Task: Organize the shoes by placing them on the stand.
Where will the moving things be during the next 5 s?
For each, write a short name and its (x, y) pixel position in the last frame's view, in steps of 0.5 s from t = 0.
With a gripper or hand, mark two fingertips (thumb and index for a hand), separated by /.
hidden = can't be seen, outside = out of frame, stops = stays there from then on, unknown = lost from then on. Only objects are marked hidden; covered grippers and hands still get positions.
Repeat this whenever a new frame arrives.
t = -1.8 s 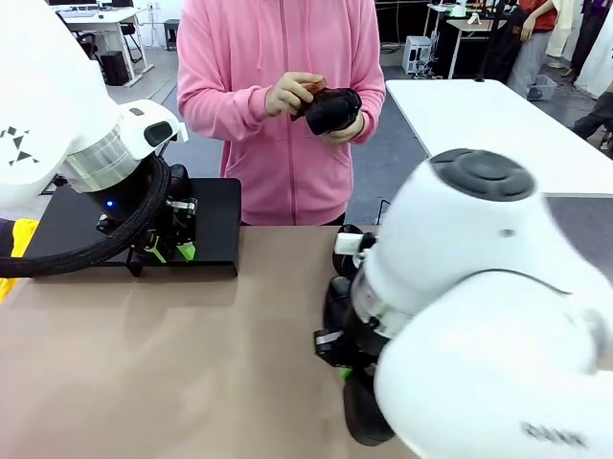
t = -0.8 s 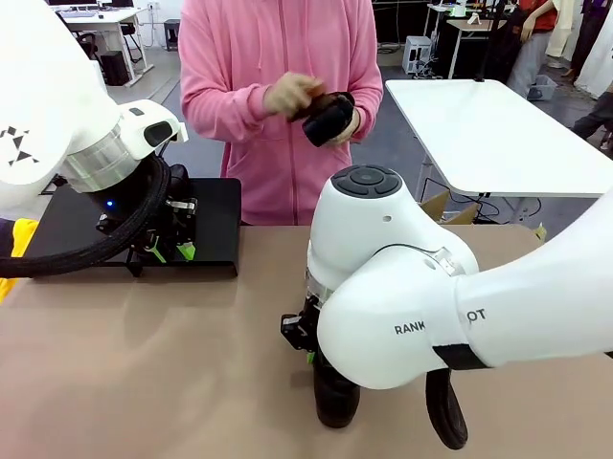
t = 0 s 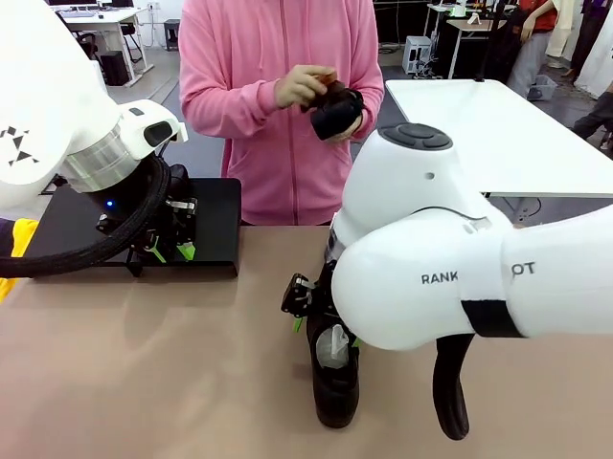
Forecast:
black leather shoe: (333, 359) (333, 359) (333, 359) (333, 359) (333, 359) (333, 359) (333, 359) (333, 359) (325, 343) (277, 266) (214, 214)
black leather shoe: (336, 112) (327, 109) (325, 108) (329, 103) (323, 112) (318, 127) (316, 149) stops
wooden shoe brush: (319, 93) (305, 98) (301, 107) (299, 106) (304, 87) (300, 100) (307, 131) (309, 130) (312, 129) (314, 128) (317, 131)
hand on the left: (334, 71)/(326, 91) (315, 77)/(306, 98) (309, 92)/(298, 114) (306, 99)/(297, 120) (313, 76)/(303, 96) (314, 92)/(301, 109) (324, 124)/(310, 136) (327, 123)/(312, 135) (329, 121)/(314, 133) (331, 119)/(315, 131) (334, 124)/(318, 135)
hand on the right: (360, 113)/(328, 140) (351, 107)/(324, 135) (349, 105)/(328, 130) (351, 103)/(337, 125) (350, 104)/(338, 125) (343, 107)/(336, 130) (338, 117)/(337, 149) stops
robot's left gripper: (190, 253)/(168, 255) (190, 253)/(168, 255) (209, 264)/(186, 265) (272, 322)/(245, 328) (303, 357)/(279, 361) (327, 354)/(304, 357) (329, 367)/(307, 370) (320, 377)/(315, 377) (318, 375)/(316, 375) (249, 282)/(246, 282) (195, 231)/(192, 231)
robot's right gripper: (350, 343)/(297, 326) (349, 347)/(295, 333) (368, 337)/(313, 320) (504, 316)/(448, 287) (521, 318)/(465, 286) stops

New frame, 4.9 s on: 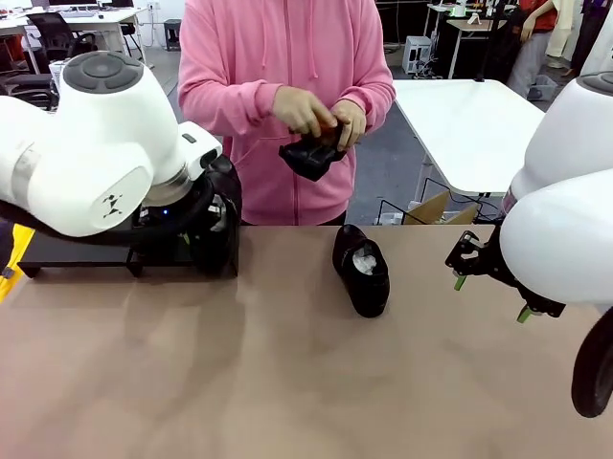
black leather shoe: (215, 215) (210, 210) (206, 205) (204, 207) stops
black leather shoe: (313, 154) (314, 151) (316, 148) (324, 127) (333, 109) (344, 103) (356, 103) (356, 103) (355, 106) (355, 110) (355, 114)
wooden shoe brush: (317, 131) (314, 131) (312, 131) (304, 118) (304, 104) (319, 93) (329, 87) (330, 87) (325, 87) (318, 93) (314, 102)
hand on the left: (335, 123)/(319, 135) (331, 126)/(315, 137) (327, 128)/(311, 139) (311, 109)/(303, 125) (304, 90)/(302, 111) (322, 77)/(319, 99) (341, 66)/(335, 88) (341, 67)/(334, 90) (338, 67)/(330, 89) (336, 74)/(326, 93) (334, 85)/(323, 102)
hand on the right: (334, 115)/(339, 149) (333, 115)/(340, 147) (332, 115)/(341, 145) (342, 106)/(345, 136) (354, 99)/(346, 131) (367, 102)/(340, 132) (378, 108)/(334, 131) (376, 111)/(328, 122) (376, 114)/(326, 117) (376, 122)/(330, 127) (374, 134)/(338, 144)
robot's left gripper: (195, 240)/(193, 240) (191, 201)/(189, 201) (190, 212)/(189, 213) (189, 218)/(187, 218) (197, 209)/(173, 210) (196, 199)/(168, 201) (199, 203)/(173, 205) (229, 201)/(201, 203) (224, 235)/(193, 240) (182, 225)/(152, 234) (185, 220)/(155, 229)
robot's right gripper: (517, 318)/(461, 287) (517, 318)/(461, 287) (517, 318)/(461, 287) (517, 318)/(461, 287) (517, 318)/(461, 287) (517, 318)/(461, 287) (517, 318)/(461, 287) (517, 318)/(461, 287) (517, 318)/(461, 287) (517, 318)/(461, 287) (494, 298)/(439, 274)

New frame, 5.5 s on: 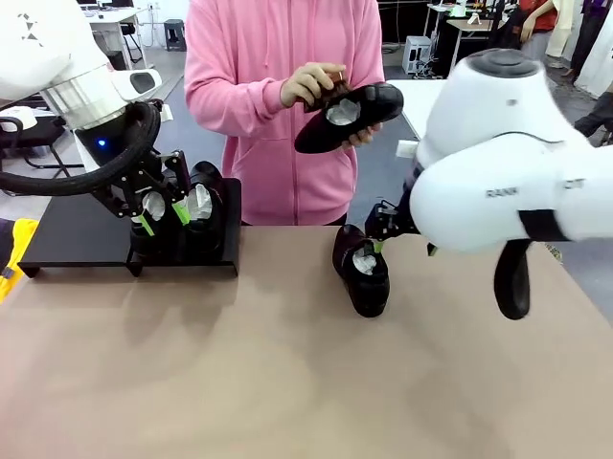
black leather shoe: (362, 271) (362, 271) (362, 271) (362, 271) (365, 266) (370, 261) (366, 271) (319, 322) (287, 354) (272, 369) (272, 369)
black leather shoe: (349, 117) (354, 113) (362, 102) (375, 97) (374, 89) (370, 80) (371, 78) (365, 78) (366, 94) (362, 109) (374, 113)
wooden shoe brush: (326, 93) (329, 91) (331, 86) (323, 96) (324, 87) (328, 72) (328, 83) (332, 76) (326, 93) (333, 97) (339, 103)
hand on the left: (344, 68)/(332, 87) (347, 69)/(334, 88) (350, 59)/(338, 79) (339, 75)/(329, 95) (338, 70)/(330, 90) (339, 59)/(334, 80) (332, 72)/(334, 86) (341, 70)/(341, 89) (339, 81)/(333, 100) (349, 76)/(340, 94) (358, 87)/(346, 101)
hand on the right: (380, 122)/(346, 146) (389, 114)/(355, 140) (379, 115)/(356, 133) (390, 113)/(363, 127) (388, 112)/(358, 113) (382, 111)/(350, 97) (384, 109)/(352, 94) (370, 111)/(347, 101) (389, 115)/(355, 121) (398, 116)/(360, 137) (397, 122)/(374, 137)
robot's right gripper: (426, 252)/(377, 247) (412, 254)/(369, 256) (408, 267)/(367, 270) (401, 275)/(375, 277) (385, 276)/(379, 277) (386, 269)/(384, 269) (393, 270)/(391, 270) (339, 336)/(336, 335) (302, 368)/(300, 367) (293, 384)/(280, 381) (315, 365)/(275, 356)

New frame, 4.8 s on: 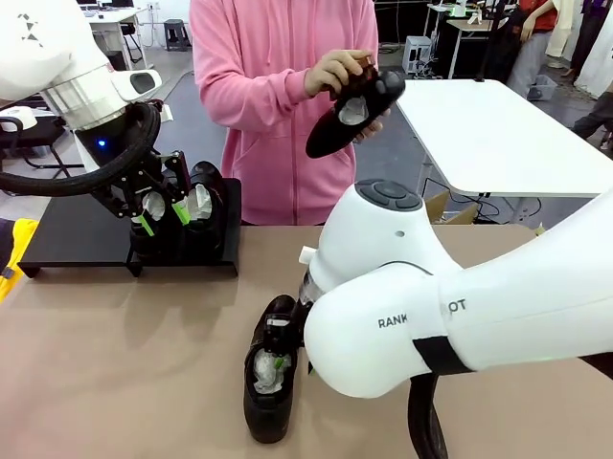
black leather shoe: (354, 113) (383, 115) (384, 120) (376, 130) (368, 142) (369, 163) (402, 223) (422, 263) (423, 268) stops
wooden shoe brush: (351, 79) (324, 121) (292, 136) (274, 141) (270, 146) (268, 150) (276, 154) (281, 157) (279, 158) (276, 157) (272, 153)
hand on the left: (369, 54)/(361, 73) (340, 104)/(329, 120) (300, 123)/(292, 141) (277, 130)/(272, 149) (270, 133)/(266, 153) (268, 136)/(264, 156) (279, 142)/(274, 159) (286, 145)/(280, 161) (285, 145)/(280, 161) (280, 143)/(277, 160) (275, 141)/(274, 157)
hand on the right: (388, 111)/(357, 139) (399, 103)/(381, 140) (391, 97)/(376, 142) (381, 108)/(371, 142) (374, 119)/(374, 143) (373, 139)/(384, 156) (396, 196)/(424, 217) (411, 232)/(448, 255) (413, 225)/(441, 238) (396, 210)/(410, 213) (351, 213)/(360, 218)
robot's left gripper: (186, 221)/(156, 230) (186, 221)/(156, 230) (186, 221)/(156, 230) (188, 222)/(158, 231) (249, 270)/(214, 278) (281, 310)/(243, 318) (319, 348)/(284, 358) (321, 371)/(288, 380) (316, 371)/(285, 379) (305, 381)/(291, 384) (296, 382)/(294, 382)
robot's right gripper: (305, 373)/(276, 366) (328, 362)/(273, 352) (327, 365)/(272, 354) (335, 369)/(279, 358) (463, 331)/(405, 306) (586, 327)/(524, 290) stops

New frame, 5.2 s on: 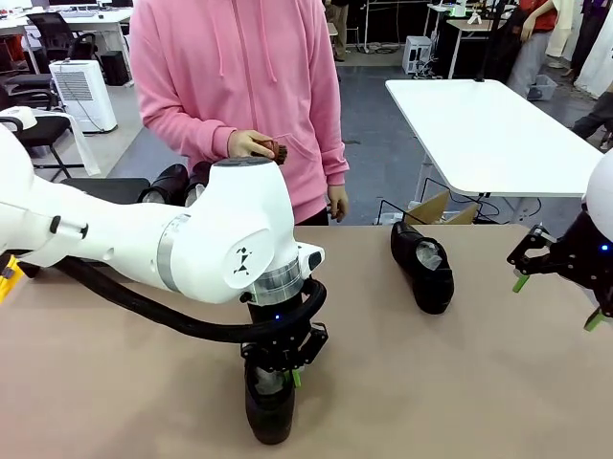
black leather shoe: (272, 371) (204, 279) (137, 187) (87, 175) (48, 179) (36, 185) (39, 182) (56, 187) (59, 194) (58, 202) (57, 209)
wooden shoe brush: (270, 152) (280, 154) (289, 157) (288, 157) (287, 158) (288, 159) (288, 160) stops
hand on the left: (273, 140)/(273, 156) (283, 142)/(281, 160) (293, 144)/(288, 164) (292, 144)/(287, 164) (292, 146)/(286, 165) (292, 147)/(287, 166) (293, 147)/(287, 167) stops
hand on the right: (333, 214)/(340, 220) (347, 218)/(355, 224) (361, 221)/(371, 228) stops
robot's left gripper: (297, 382)/(294, 382) (272, 308)/(269, 308) (160, 187)/(157, 187) (104, 160)/(102, 161) (53, 183)/(50, 183) (54, 184)/(52, 185) (54, 186)/(52, 186) (69, 197)/(67, 196) (62, 206)/(60, 206) (72, 211)/(55, 209) (79, 195)/(41, 191)

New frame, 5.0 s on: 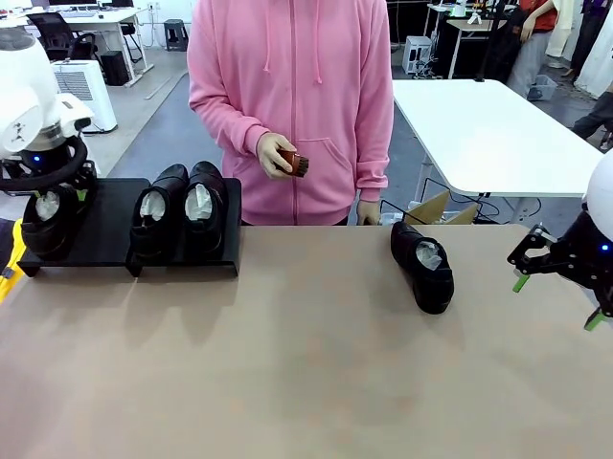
robot's left gripper: (79, 195)/(41, 191) (80, 200)/(43, 196) (83, 196)/(45, 191) (85, 200)/(42, 199) (81, 230)/(38, 229) stops
robot's right gripper: (582, 326)/(519, 289) (583, 326)/(519, 289) (583, 326)/(519, 289) (582, 326)/(519, 289) (582, 326)/(519, 289) (558, 290)/(497, 261) (463, 256)/(414, 244) (445, 250)/(400, 246) (425, 262)/(382, 259) (418, 274)/(378, 273) (410, 277)/(388, 277)

